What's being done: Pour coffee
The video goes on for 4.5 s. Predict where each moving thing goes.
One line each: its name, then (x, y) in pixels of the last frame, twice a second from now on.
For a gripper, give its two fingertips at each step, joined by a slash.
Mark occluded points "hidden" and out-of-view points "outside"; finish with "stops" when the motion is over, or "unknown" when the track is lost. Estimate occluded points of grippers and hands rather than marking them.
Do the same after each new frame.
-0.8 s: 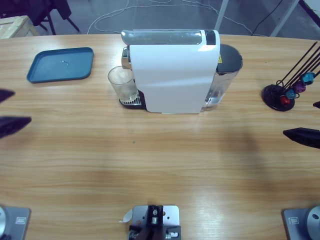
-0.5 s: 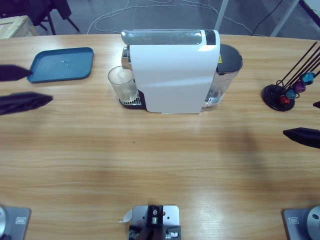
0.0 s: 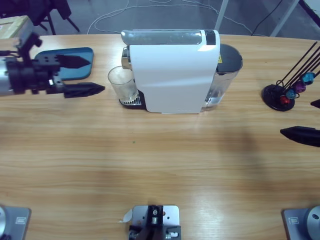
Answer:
clear glass cup: (123, 84) (123, 84) (111, 73) (98, 62) (86, 52) (69, 53) (55, 55) stops
left gripper: (91, 63)/(105, 88) (111, 65)/(123, 88) (99, 55)/(112, 72) (88, 44)/(100, 55) (76, 33)/(89, 39) (61, 37)/(72, 41) (49, 40)/(59, 43) outside (3, 107)/(17, 127) (6, 111)/(22, 135)
right gripper: (310, 104)/(280, 131) (299, 107)/(270, 134) (297, 107)/(267, 133) (294, 107)/(264, 133) (291, 106)/(262, 133) (289, 105)/(259, 131) (286, 105)/(256, 131) (282, 107)/(253, 133) (293, 108)/(265, 135) (298, 106)/(269, 134)

